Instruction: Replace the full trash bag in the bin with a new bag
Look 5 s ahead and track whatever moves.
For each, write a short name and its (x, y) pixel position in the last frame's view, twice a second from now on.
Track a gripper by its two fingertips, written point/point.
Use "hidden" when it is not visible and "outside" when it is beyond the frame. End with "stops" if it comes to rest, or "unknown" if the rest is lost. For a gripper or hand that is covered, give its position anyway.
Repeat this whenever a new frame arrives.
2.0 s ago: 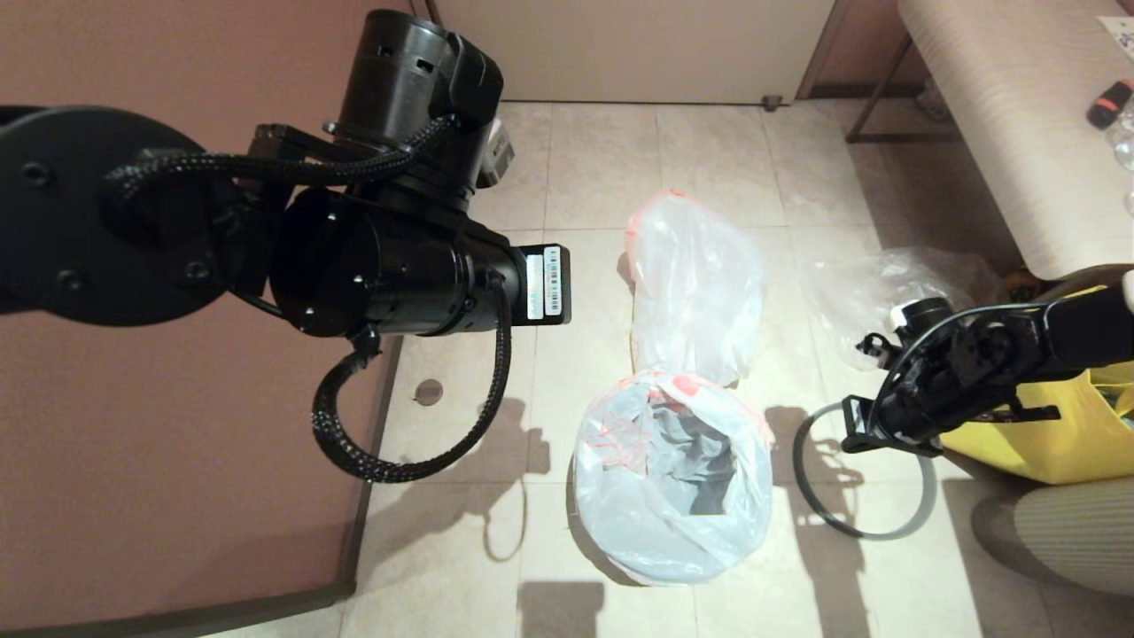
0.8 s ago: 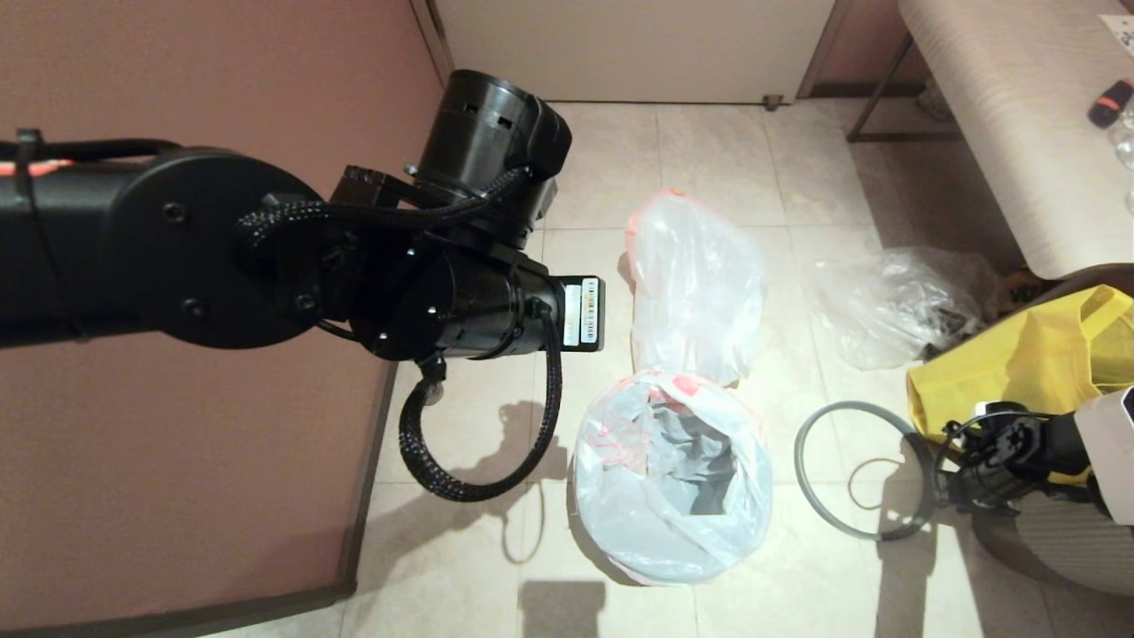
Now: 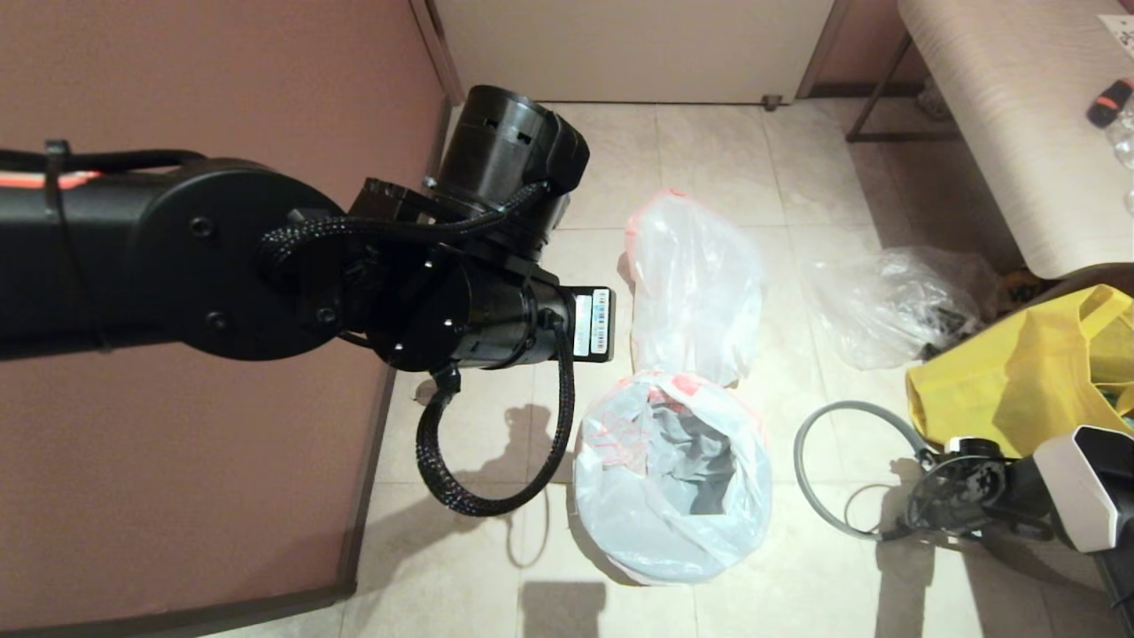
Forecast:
gray plastic bin ring: (865, 470) (840, 525) (836, 441) (833, 347) (831, 253) (803, 314) (759, 404) (680, 456) (671, 462) stops
robot's left gripper: (574, 327)/(576, 327) (572, 324)/(574, 324) (576, 327)/(578, 327) (568, 314)/(570, 314) (568, 311)/(570, 311) (562, 300)/(564, 300) (557, 293)/(559, 293) (559, 294)/(561, 294) (568, 305)/(570, 305) stops
robot's right gripper: (905, 521)/(928, 526) (901, 538)/(906, 539) (936, 477)/(942, 478) (917, 374)/(924, 374) (925, 276)/(933, 277) (910, 311)/(919, 312) (853, 405)/(861, 406) (756, 458)/(763, 459) (755, 460)/(762, 461) (774, 461)/(781, 462) (756, 464)/(762, 464)

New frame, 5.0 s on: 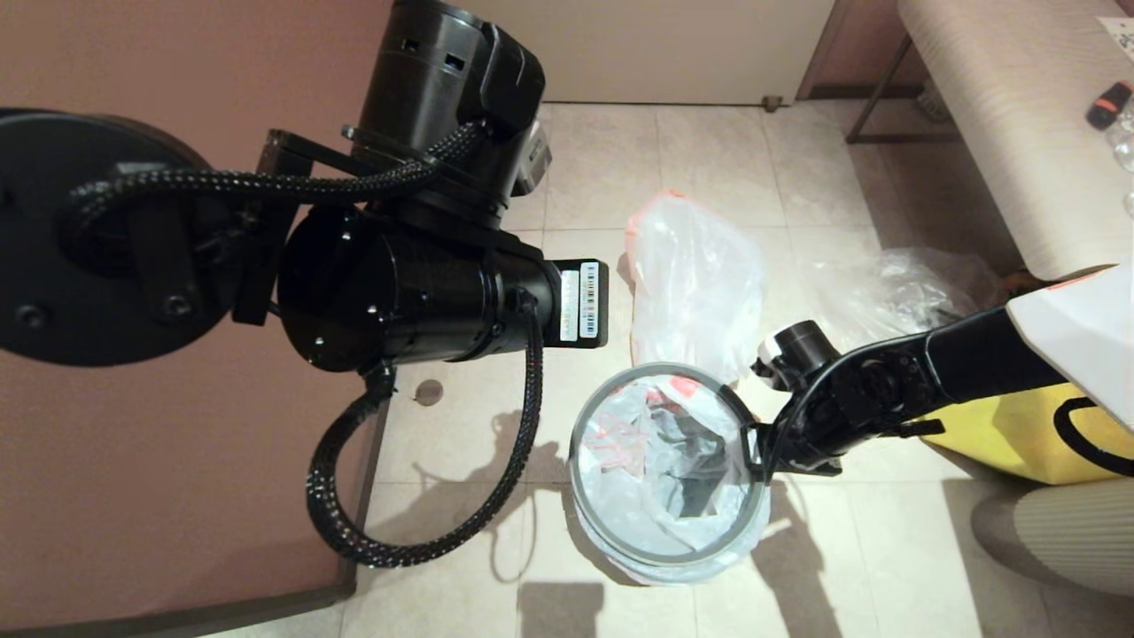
gray plastic bin ring: (670, 464) (671, 463) (684, 471) (681, 471) (678, 471) (675, 471) (672, 472) (675, 469) (680, 463) (685, 461) (695, 461)
robot's left gripper: (572, 306)/(574, 306) (572, 307)/(574, 307) (572, 306)/(574, 306) (570, 303)/(572, 303) (575, 309)/(577, 309) (583, 328)/(585, 328) (597, 417)/(598, 417) (578, 497)/(579, 497) (594, 482)/(594, 483) stops
robot's right gripper: (756, 464)/(762, 464) (758, 462)/(764, 462) (774, 474)/(781, 475) (760, 471)/(767, 472) (758, 471)/(765, 471) (759, 469)/(766, 470) (757, 482)/(763, 482) (752, 489)/(759, 489) (753, 492)/(760, 492) (755, 491)/(762, 491) (747, 488)/(780, 489)

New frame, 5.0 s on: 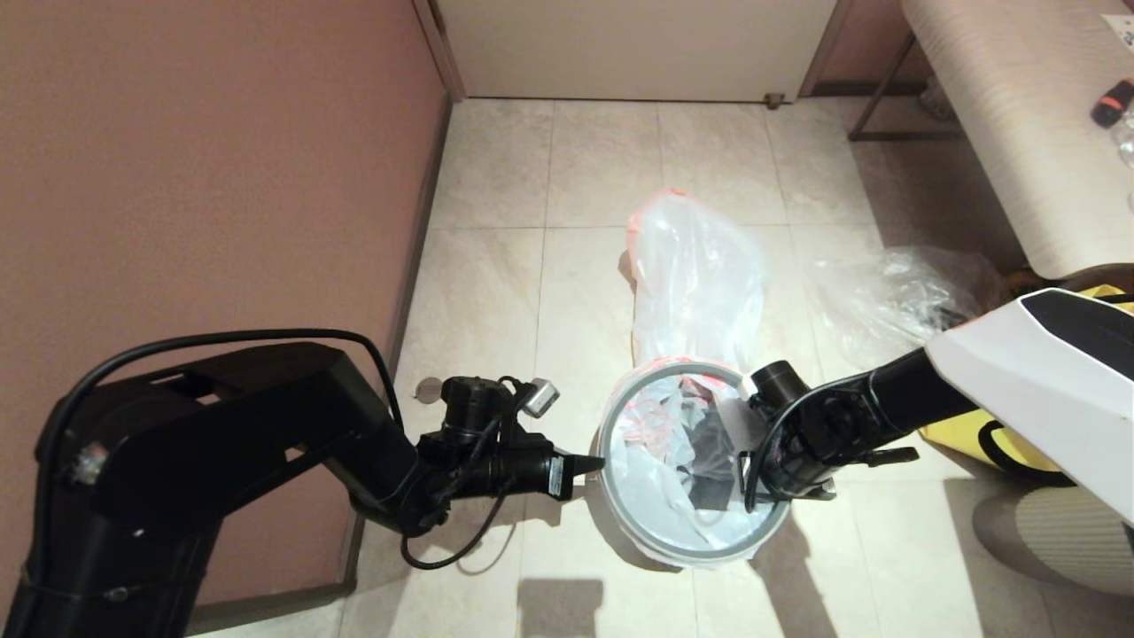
robot's left gripper: (595, 479)/(595, 479) (591, 482)/(592, 482) (593, 471)/(594, 472) (595, 469)/(595, 469) (596, 470)/(597, 470) (588, 448)/(588, 448) (608, 428)/(609, 428) (624, 445)/(624, 445) (623, 455)/(624, 455) stops
robot's right gripper: (747, 488)/(780, 489) (755, 477)/(819, 476) (786, 451)/(839, 450) (795, 475)/(796, 476) (781, 496)/(782, 496) (780, 492)/(780, 492) (778, 491)/(779, 491) (772, 494)/(773, 494) (771, 495)/(772, 496) (760, 493)/(761, 493) (761, 494)/(762, 494)

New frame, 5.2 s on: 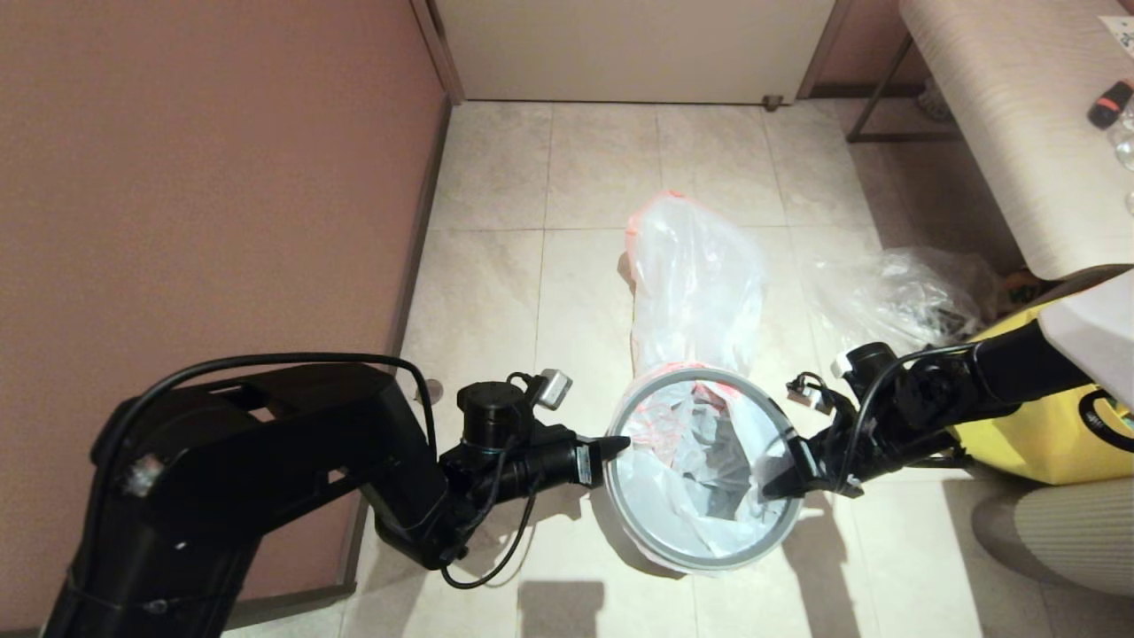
robot's left gripper: (625, 440)/(625, 440) (635, 403)/(636, 404) (569, 368)/(571, 368) (321, 383)/(324, 383) (3, 472)/(6, 472) outside outside outside stops
robot's right gripper: (767, 493)/(769, 493) (806, 437)/(807, 437) (951, 459)/(952, 459) outside outside outside outside outside stops

